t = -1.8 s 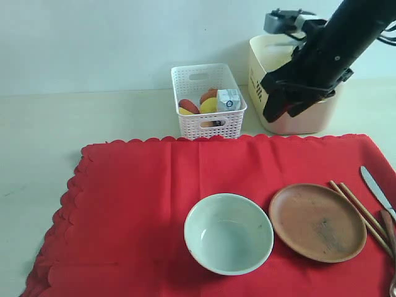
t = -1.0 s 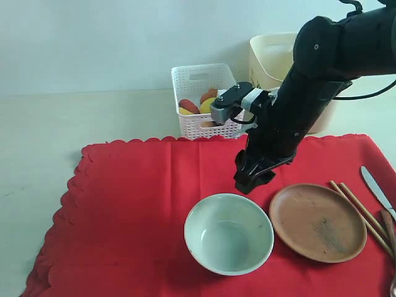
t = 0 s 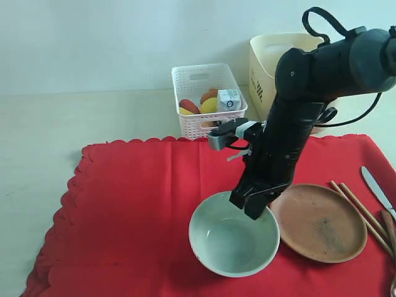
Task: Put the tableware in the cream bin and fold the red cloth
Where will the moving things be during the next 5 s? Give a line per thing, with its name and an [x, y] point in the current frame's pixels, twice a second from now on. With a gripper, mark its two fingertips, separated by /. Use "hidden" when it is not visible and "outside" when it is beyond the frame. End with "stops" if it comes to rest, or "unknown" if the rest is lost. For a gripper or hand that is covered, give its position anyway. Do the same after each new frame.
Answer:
pale green bowl: [234, 234] [227, 140] [250, 64] [293, 33] [296, 40] [292, 58] [296, 71] [302, 81] [308, 90] [316, 92] [316, 92]
cream plastic bin: [299, 85] [299, 85] [299, 85] [299, 85] [299, 85] [299, 85] [299, 85] [303, 86] [307, 87] [314, 88] [314, 88]
robot's right gripper: [251, 219]/[253, 217] [232, 135]/[234, 134] [278, 41]/[281, 41] [321, 30]/[323, 30] [319, 30]/[321, 29] [311, 54]/[313, 53] [304, 63]/[319, 55] [313, 58]/[332, 50] [330, 87]/[330, 87] [340, 120]/[340, 120] [344, 179]/[346, 178]

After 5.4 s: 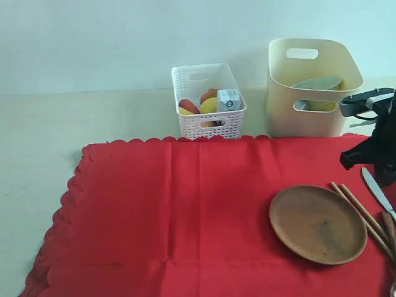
silver table knife: [384, 201] [384, 201] [384, 201] [384, 201] [384, 201] [384, 201] [384, 201] [383, 201] [385, 202] [390, 157] [378, 87]
robot's right gripper: [377, 182]/[380, 181] outside [394, 193]/outside [385, 202]/outside [376, 206]/outside [375, 198]/outside [366, 202]/[389, 199] [367, 209]/[391, 207] [379, 204]/[383, 203] outside [377, 68]/[378, 68]

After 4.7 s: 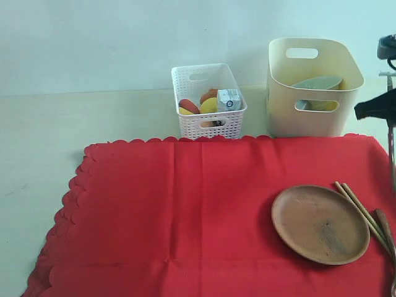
silver table knife: [391, 135] [369, 56] [338, 15] [324, 54] [303, 90] [304, 106] stops
robot's right gripper: [392, 126]/[393, 125] [375, 30]/[376, 30] outside [316, 71]/[317, 71] [310, 92]/[318, 91] [329, 63]/[349, 60] [349, 102]/[372, 100] [369, 188]/[392, 187] [387, 226]/outside [385, 241]/outside [391, 240]/[393, 240]

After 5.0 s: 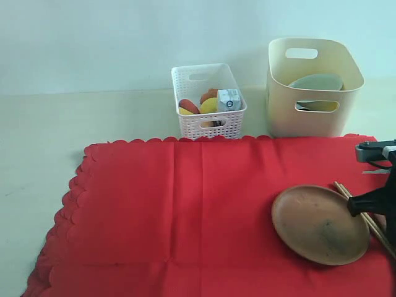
dark wooden spoon: [393, 251] [393, 251] [393, 251] [393, 251] [393, 249] [393, 249] [387, 254] [386, 255] [386, 255] [386, 255] [386, 236]
pair of wooden chopsticks: [368, 220] [368, 220] [368, 220] [368, 220] [374, 215] [376, 210] [371, 216] stops
robot's right gripper: [391, 240]/[393, 240] [389, 238]/[393, 238] [374, 234]/outside [373, 236]/outside [378, 234]/[389, 234] [382, 228]/[392, 227] [374, 231]/[385, 230] [374, 230]/[392, 228] [374, 231]/[392, 230] [376, 235]/[394, 234] [390, 239]/[393, 238]

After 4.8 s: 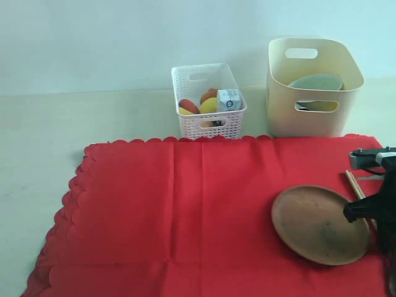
dark wooden spoon: [390, 255] [377, 199] [364, 142] [340, 82] [315, 26] [301, 48] [303, 69] [304, 90] [304, 105] stops
robot's right gripper: [383, 249]/[393, 247] [392, 228]/[395, 228] [361, 146]/[365, 146] [332, 31]/[335, 31] [311, 14]/[314, 15] [294, 48]/[296, 48] [288, 74]/[301, 70] [305, 66]/[326, 61] [323, 60]/[347, 57] [359, 177]/[387, 172] [380, 227]/outside

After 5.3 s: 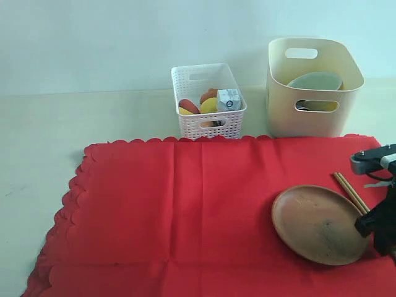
pale green bowl: [314, 88] [314, 88] [314, 88] [314, 88] [314, 88] [314, 88] [314, 88] [314, 90] [316, 93] stops
silver table knife: [304, 107] [304, 107] [304, 107] [304, 107] [304, 107] [304, 107] [304, 107] [304, 107] [308, 112] [312, 118] [307, 116]
dark wooden spoon: [304, 105] [304, 105] [304, 105] [304, 105] [304, 105] [304, 105] [304, 105] [304, 105] [308, 110] [312, 116] [307, 114]
pair of wooden chopsticks: [367, 216] [362, 215] [379, 212] [379, 154] [319, 73] [330, 12] [313, 17] [309, 37] [308, 68] [306, 99] [299, 105]
cream plastic bin: [314, 88] [314, 88] [314, 88] [314, 88] [314, 88] [314, 88] [314, 88] [314, 88] [316, 92] [319, 96] [316, 95]
brown wooden plate: [321, 225] [321, 225] [322, 226] [322, 226] [322, 226] [322, 226] [322, 226] [322, 226] [323, 233] [324, 240] [324, 240]
robot's right gripper: [378, 246]/outside [385, 255]/[395, 252] outside [390, 196]/[395, 195] [306, 107]/[310, 108] [315, 29]/[318, 29] [303, 37]/[306, 36] [304, 69]/[307, 68] [318, 78]/[321, 77] [302, 91]/[318, 87] [285, 56]/[314, 54]

